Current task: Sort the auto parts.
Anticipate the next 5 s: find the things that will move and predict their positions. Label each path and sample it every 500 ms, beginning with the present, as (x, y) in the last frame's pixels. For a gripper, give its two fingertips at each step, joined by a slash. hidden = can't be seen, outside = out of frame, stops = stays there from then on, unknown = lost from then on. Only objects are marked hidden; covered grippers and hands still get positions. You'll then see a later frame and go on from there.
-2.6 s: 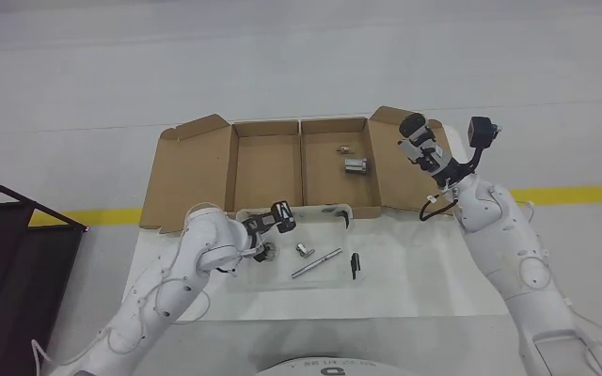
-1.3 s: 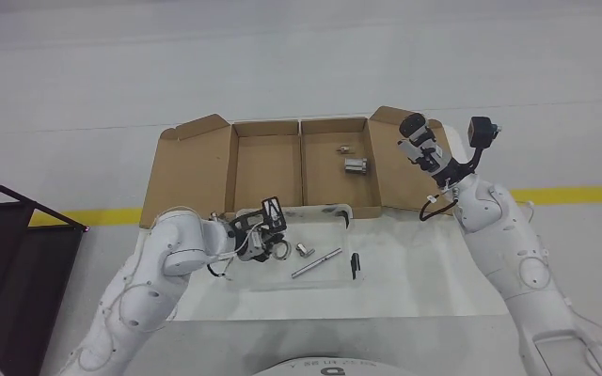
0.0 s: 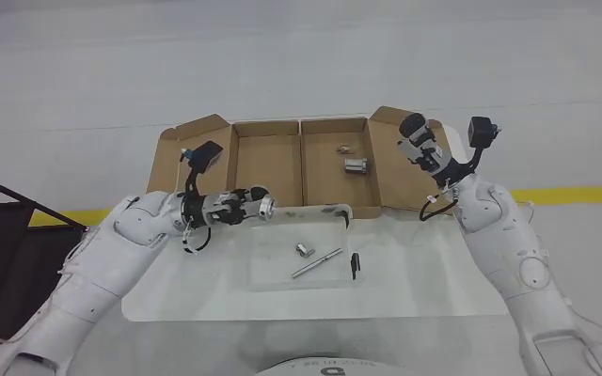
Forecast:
metal ring: (267, 208) (269, 171) (262, 152) (278, 151) (300, 159) (301, 160) (302, 161) (309, 168) (319, 178) stops
robot's left gripper: (273, 200)/(273, 200) (261, 151)/(261, 151) (257, 145)/(258, 145) (270, 139)/(271, 140) (291, 147)/(292, 148) (293, 150)/(294, 150) (291, 150)/(291, 151) (307, 163)/(307, 163) (315, 170)/(315, 171) stops
robot's right gripper: (401, 146)/(407, 117) (401, 146)/(407, 117) (401, 146)/(407, 117) (401, 146)/(407, 117) (401, 146)/(407, 117) (401, 146)/(407, 117) (389, 153)/(397, 124) (351, 196)/(365, 155) (335, 190)/(344, 163) (325, 185)/(333, 166) (321, 188)/(327, 173)

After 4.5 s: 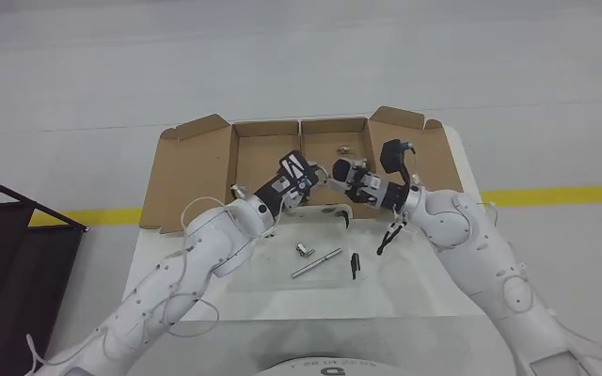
metal ring: (319, 176) (320, 176) (323, 174) (329, 164) (336, 154) (336, 152) (328, 160) stops
robot's left gripper: (315, 166)/(316, 167) (317, 167)/(317, 168) (320, 169)/(320, 170) (298, 145)/(328, 186) (282, 137)/(328, 186) (282, 137)/(328, 186) (282, 137)/(328, 186) (282, 137)/(328, 186) (282, 137)/(328, 186) (279, 135)/(326, 184) (217, 141)/(273, 176)
robot's right gripper: (325, 185)/(333, 166) (321, 188)/(327, 173) (324, 180)/(324, 179) (344, 159)/(344, 158) (341, 144)/(342, 144) (335, 147)/(338, 146) (336, 147)/(347, 141) (383, 153)/(384, 141) (389, 163)/(390, 141) stops

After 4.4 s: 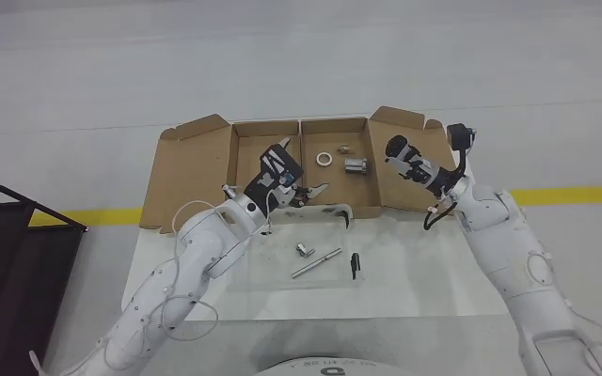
robot's left gripper: (282, 137)/(328, 186) (225, 138)/(281, 175) (208, 145)/(261, 178) stops
robot's right gripper: (389, 163)/(390, 141) (389, 163)/(390, 141) (389, 163)/(390, 141) (335, 175)/(350, 143) (327, 207)/(334, 166) (317, 231)/(321, 202) (315, 245)/(321, 192) (309, 240)/(314, 199) (307, 242)/(310, 217) (302, 251)/(303, 225) (302, 255)/(302, 230)

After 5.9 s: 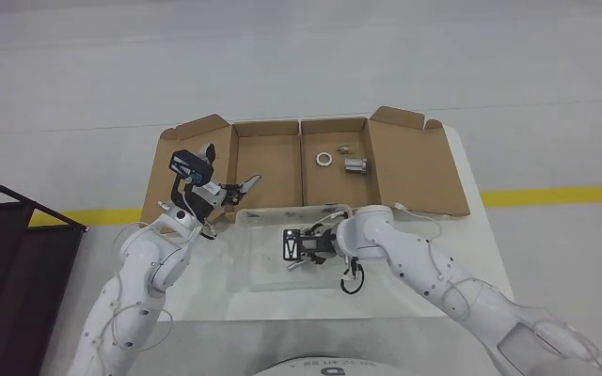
metal elbow fitting: hidden hidden hidden hidden (296, 246) (304, 244) (284, 244) (305, 210) (328, 167) (353, 117) (373, 92)
long metal rod: (312, 256) (317, 264) (319, 268) (315, 263) (311, 254) (310, 251) (313, 257) stops
robot's right gripper: (302, 264)/(301, 232) (298, 263)/(298, 233) (298, 262)/(297, 232) (295, 252)/(294, 242) (295, 254)/(295, 247) (302, 252)/(302, 245) (282, 251)/(281, 243) (323, 209)/(321, 198) (324, 192)/(322, 182) (382, 100)/(375, 94) (394, 86)/(387, 81)

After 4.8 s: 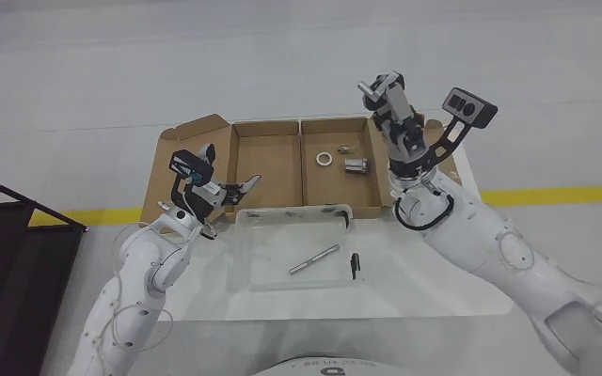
metal elbow fitting: (370, 91) (378, 93) (375, 89) (364, 89) (329, 97) hidden hidden hidden hidden hidden hidden
robot's left gripper: (208, 145)/(261, 178) (208, 145)/(261, 178) (208, 145)/(261, 178) (208, 145)/(261, 178) (199, 142)/(254, 172) (141, 144)/(199, 157) stops
robot's right gripper: (393, 85)/(386, 80) (397, 95)/(393, 88) (384, 97)/(389, 89) (362, 98)/(370, 91) (346, 102)/(354, 94) (267, 135)/(271, 128) (255, 146)/(258, 139) (269, 158)/(271, 152) (275, 165)/(278, 154) (253, 176)/(269, 132) (283, 182)/(305, 123)

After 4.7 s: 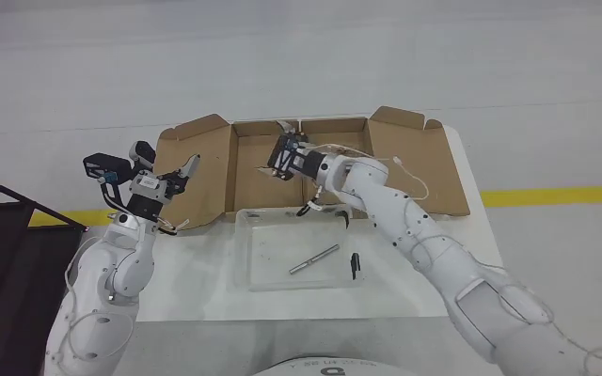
robot's right gripper: (257, 175)/(279, 123) (302, 189)/(323, 123) (305, 190)/(324, 123) (293, 242)/(295, 177) (307, 243)/(308, 179) (297, 244)/(298, 188) (301, 252)/(298, 224) (307, 243)/(304, 215) (310, 251)/(305, 225) (314, 259)/(307, 232) (318, 262)/(310, 238)

